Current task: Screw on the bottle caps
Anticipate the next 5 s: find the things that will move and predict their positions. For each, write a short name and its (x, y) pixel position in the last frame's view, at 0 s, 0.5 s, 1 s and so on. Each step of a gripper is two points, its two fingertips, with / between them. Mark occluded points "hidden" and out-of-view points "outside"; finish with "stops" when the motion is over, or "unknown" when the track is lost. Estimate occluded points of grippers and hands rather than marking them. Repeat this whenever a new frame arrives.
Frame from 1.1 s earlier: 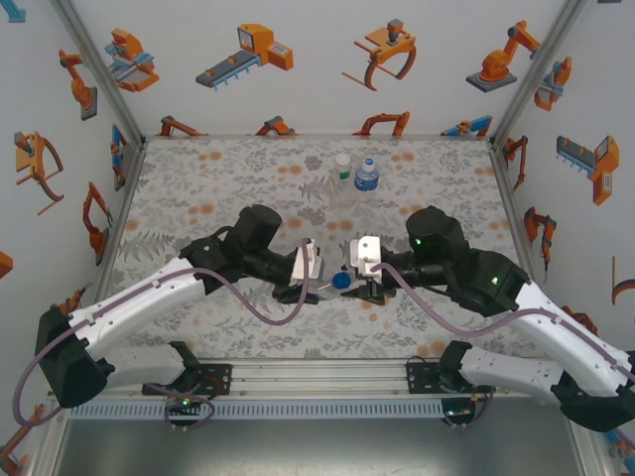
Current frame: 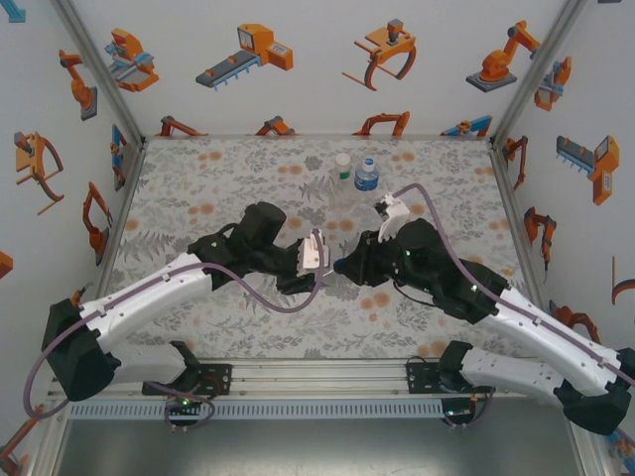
small blue-capped bottle: (323, 276) (328, 266) (337, 245) (349, 217) (358, 195) stops
robot's left gripper: (329, 269)/(328, 287) (327, 250)/(328, 291) (304, 246)/(313, 286) (280, 240)/(299, 275) (264, 240)/(291, 264) (265, 240)/(292, 262) (260, 234)/(289, 255) (233, 218)/(266, 232) (204, 229)/(237, 238) (188, 223)/(222, 226) (187, 224)/(219, 224)
robot's right gripper: (341, 246)/(350, 243) (340, 228)/(350, 229) (347, 199)/(358, 199) (352, 172)/(363, 169) (353, 161)/(363, 158) (352, 166)/(363, 163) (354, 164)/(377, 158) (403, 187)/(443, 183) (439, 231)/(476, 237) (438, 219)/(472, 227) (433, 220)/(466, 226)

